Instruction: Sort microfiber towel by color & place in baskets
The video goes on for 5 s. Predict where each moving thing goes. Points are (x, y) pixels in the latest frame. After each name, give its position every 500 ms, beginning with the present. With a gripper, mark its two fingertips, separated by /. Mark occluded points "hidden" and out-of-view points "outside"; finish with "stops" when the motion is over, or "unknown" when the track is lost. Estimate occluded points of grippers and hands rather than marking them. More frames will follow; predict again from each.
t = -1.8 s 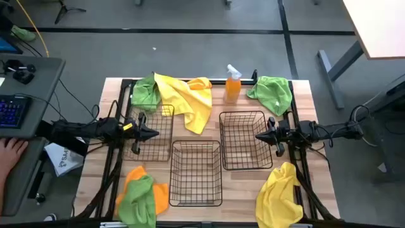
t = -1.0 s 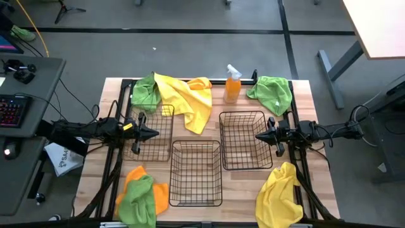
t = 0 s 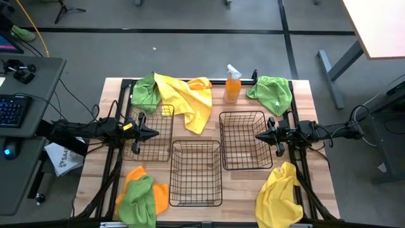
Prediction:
robot's right gripper: (255, 137)/(255, 137) (255, 137)/(255, 137) (255, 137)/(255, 137) (284, 94)/(284, 94) (280, 91)/(280, 91) (265, 84)/(265, 84) (265, 89)/(266, 89) (261, 89)/(270, 91) (257, 96)/(265, 96) (262, 91)/(262, 91) (271, 79)/(271, 79)

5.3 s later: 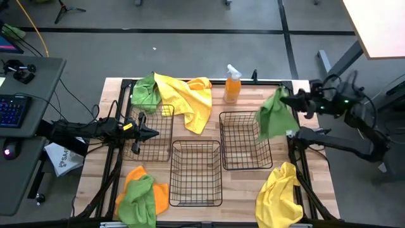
green microfiber towel: (275, 117) (257, 131) (244, 141) (239, 146) stops
robot's left gripper: (159, 134)/(159, 134) (159, 134)/(159, 134) (159, 134)/(159, 134) (159, 134)/(159, 134) (159, 124)/(159, 124) (114, 89)/(114, 89) (141, 61)/(141, 61) (145, 72)/(145, 72) (146, 89)/(147, 89) (145, 92)/(150, 93) (144, 96)/(152, 96)
robot's right gripper: (277, 99)/(277, 99) (251, 126)/(251, 126) (239, 139)/(240, 138) (235, 136)/(237, 130) (220, 87)/(223, 83) (220, 87)/(223, 83) (221, 85)/(226, 81) (221, 90)/(226, 86) (222, 95)/(227, 90) stops

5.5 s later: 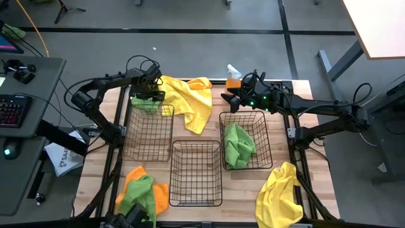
green microfiber towel: (146, 96) (147, 92) (148, 85) (168, 62) (222, 82) (228, 105) (235, 128) (239, 142) stops
robot's left gripper: (146, 99)/(154, 100) (150, 99)/(151, 99) (149, 74)/(149, 74) (163, 45)/(163, 45) (222, 74)/(222, 74) (253, 115)/(253, 115) (242, 135)/(242, 139) (230, 130)/(229, 140) (191, 150)/(192, 160) (129, 181)/(135, 189) (129, 188)/(136, 196)
robot's right gripper: (221, 95)/(227, 90) (221, 95)/(227, 90) (220, 94)/(226, 89) (228, 78)/(233, 71) (256, 60)/(263, 55) (266, 60)/(272, 55) (257, 71)/(258, 65) (247, 79)/(249, 74) (242, 95)/(243, 89) (241, 100)/(242, 94) (241, 101)/(242, 94)

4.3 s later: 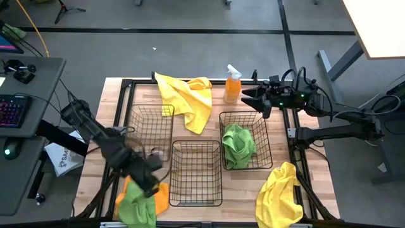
green microfiber towel: (138, 203) (138, 203) (138, 204) (156, 190) (201, 154) (246, 117) (246, 125) (246, 132) (246, 138) stops
robot's left gripper: (151, 173)/(155, 183) (129, 187)/(136, 195) (128, 184)/(134, 192) (125, 198)/(126, 198) (185, 136)/(185, 136) (242, 110)/(242, 110) (245, 145)/(245, 145) (241, 136)/(242, 141) (226, 131)/(227, 139) (195, 119)/(195, 128) (182, 108)/(182, 117)
robot's right gripper: (241, 99)/(242, 93) (241, 101)/(242, 94) (241, 102)/(242, 95) (241, 101)/(242, 94) (252, 86)/(251, 79) (270, 81)/(267, 72) (267, 82)/(264, 74) (265, 84)/(263, 75) (253, 105)/(252, 98) (249, 166)/(247, 161) (267, 197)/(276, 192)

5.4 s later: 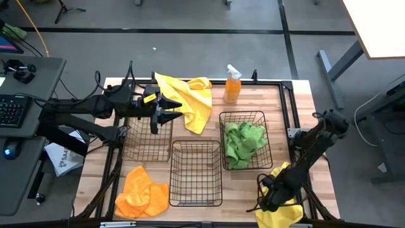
yellow microfiber towel: (278, 198) (277, 199) (267, 200) (231, 185) (194, 165) (196, 171) (199, 175) stops
robot's left gripper: (182, 105)/(182, 112) (181, 95)/(181, 104) (154, 67)/(157, 75) (142, 58)/(148, 67) (141, 59)/(147, 68) (146, 60)/(153, 68) (163, 66)/(170, 74) (190, 91)/(192, 98) (194, 92)/(192, 99) (195, 92)/(193, 99) (190, 89)/(190, 90)
robot's right gripper: (271, 207)/(281, 203) (269, 206)/(278, 200) (271, 207)/(271, 207) (244, 167)/(244, 166) (198, 167)/(198, 167) (199, 169)/(200, 167) (213, 154)/(213, 141) (233, 135)/(237, 125) (236, 138)/(240, 129) stops

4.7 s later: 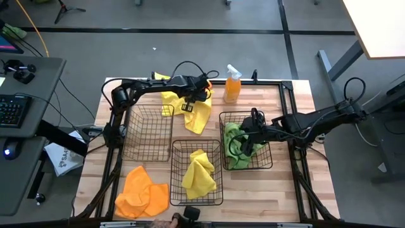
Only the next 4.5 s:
yellow microfiber towel: (187, 101) (189, 94) (189, 116) (192, 162) (200, 157) (197, 170) (197, 172) stops
robot's left gripper: (194, 95)/(193, 97) (184, 79)/(184, 79) (185, 104)/(185, 104) (183, 133)/(183, 133) (200, 148)/(200, 148) (203, 171)/(203, 171) (191, 169)/(193, 176) (190, 172)/(191, 179) (184, 167)/(185, 174) (164, 162)/(164, 171)
robot's right gripper: (235, 138)/(239, 129) (234, 132)/(238, 122) (240, 111)/(246, 103) (240, 116)/(245, 108) (251, 123)/(254, 114) (256, 122)/(259, 113) (256, 122)/(259, 113) (255, 120)/(258, 110) (253, 121)/(256, 112) (249, 124)/(251, 115)

